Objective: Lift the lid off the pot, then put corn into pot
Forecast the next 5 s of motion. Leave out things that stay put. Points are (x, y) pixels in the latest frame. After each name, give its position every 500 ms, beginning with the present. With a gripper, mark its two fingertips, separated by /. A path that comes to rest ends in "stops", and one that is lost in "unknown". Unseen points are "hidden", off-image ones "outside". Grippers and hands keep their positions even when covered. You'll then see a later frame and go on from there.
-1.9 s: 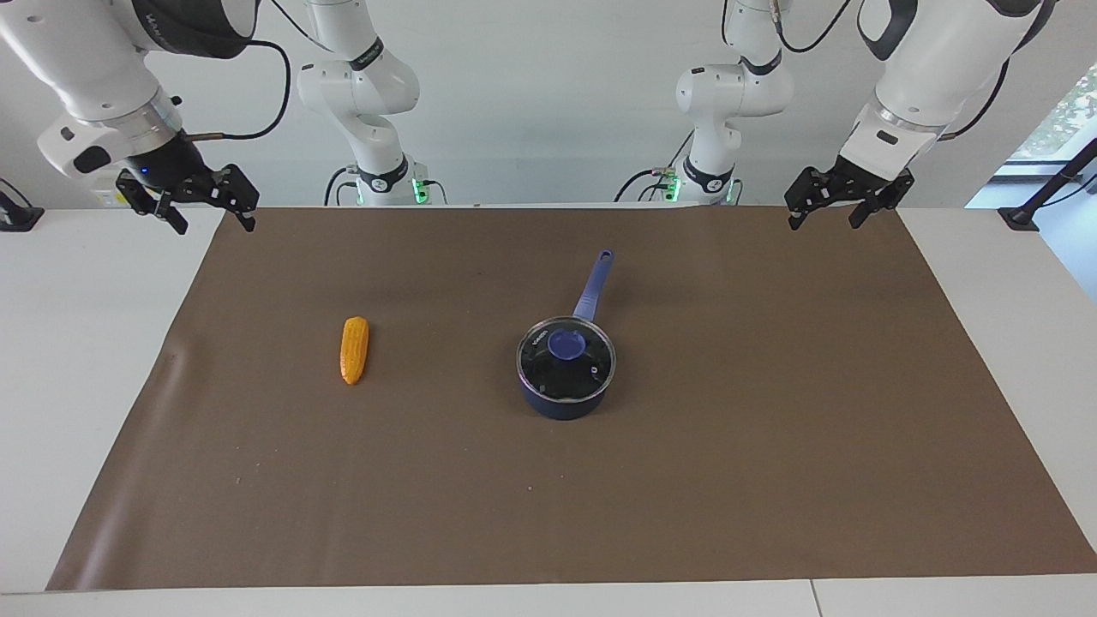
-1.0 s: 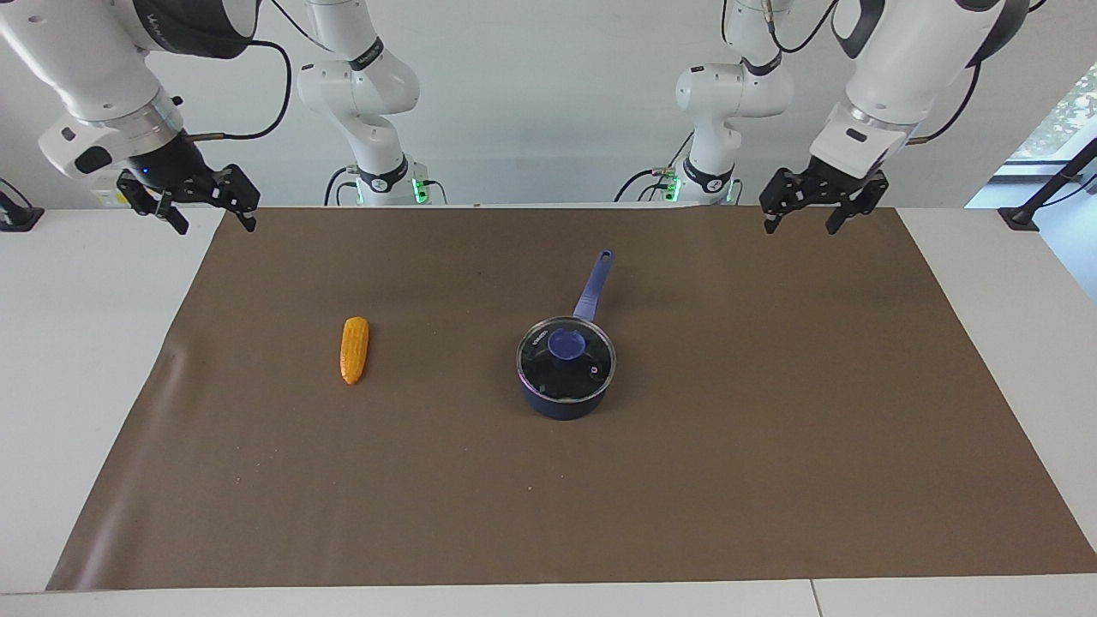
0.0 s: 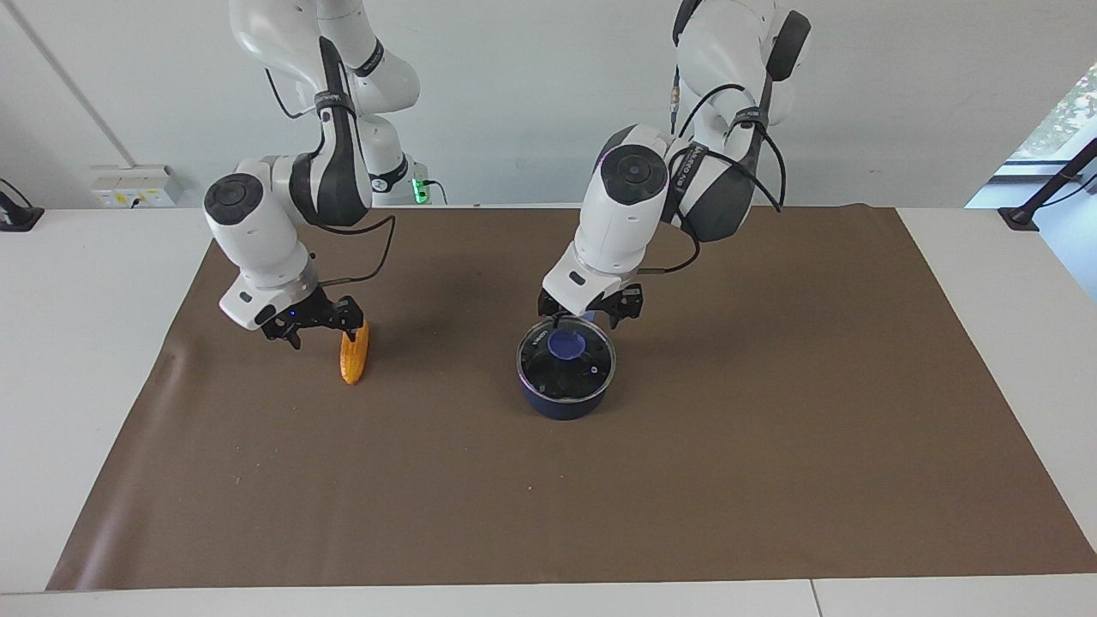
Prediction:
yellow corn cob: (355, 350) (354, 352) (353, 353) (351, 354) (348, 350) (349, 341) (349, 335) (348, 333) (348, 331) (349, 332) (372, 333)
glass lid with blue knob: (566, 357) (566, 357) (566, 357) (566, 357) (566, 357) (566, 357) (566, 357) (566, 357) (566, 357) (569, 346) (606, 339)
robot's left gripper: (558, 323)/(611, 324) (543, 337)/(595, 339) (542, 350)/(594, 352) (542, 354)/(594, 355) (544, 354)/(591, 355) (546, 355)/(589, 356) (547, 354)/(585, 356) (547, 353)/(583, 354) (547, 352)/(582, 354) (549, 339)/(586, 340) (606, 329)/(644, 329)
robot's right gripper: (297, 344)/(348, 337) (324, 351)/(371, 344) (334, 353)/(370, 347) (344, 349)/(364, 345) (327, 343)/(348, 339) (344, 327)/(366, 323) (342, 327)/(364, 323) (339, 325)/(361, 321) (339, 322)/(361, 318) (339, 322)/(362, 318) (371, 323)/(393, 320)

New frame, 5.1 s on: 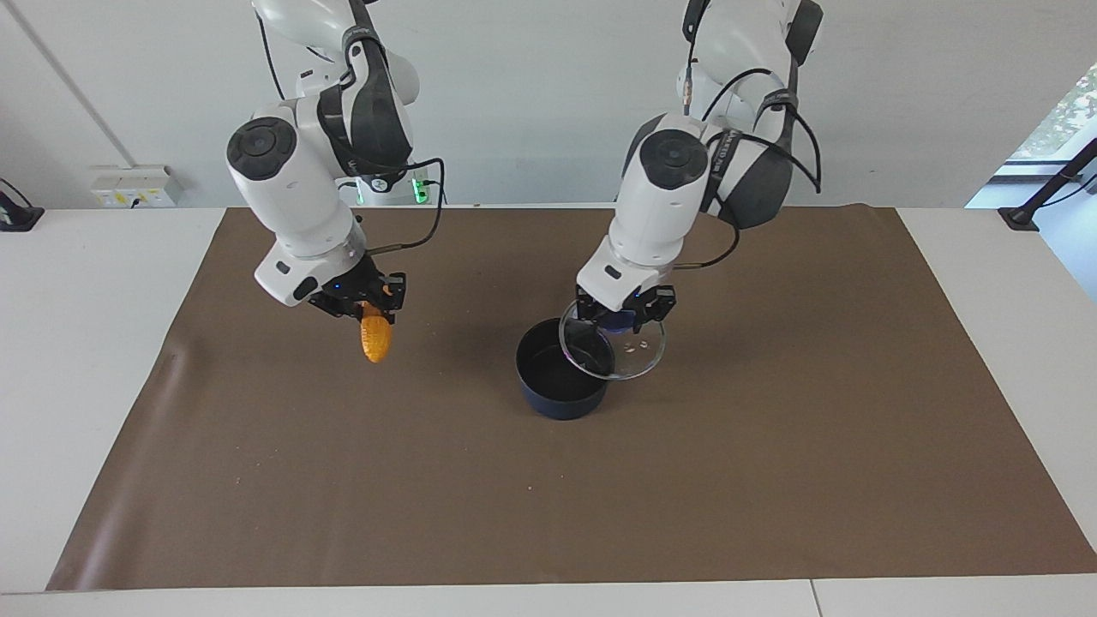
yellow corn cob: (375, 333) (497, 345) (554, 364) (566, 370) (563, 372) (572, 372) stops
glass lid with blue knob: (612, 338) (761, 357) (822, 365) (808, 363) stops
robot's left gripper: (623, 329)/(661, 329) (757, 353)/(795, 355) (814, 359)/(848, 361) (798, 356)/(831, 359) (795, 356)/(827, 358) (805, 357)/(834, 354) (807, 361)/(834, 351) (811, 359)/(851, 347) (815, 327)/(864, 320) (804, 253)/(858, 249) (802, 230)/(858, 228)
robot's right gripper: (380, 325)/(403, 322) (495, 335)/(517, 334) (544, 357)/(565, 357) (553, 364)/(576, 364) (473, 348)/(528, 351) (283, 260)/(345, 264) (190, 228)/(251, 229) (183, 238)/(245, 240) stops

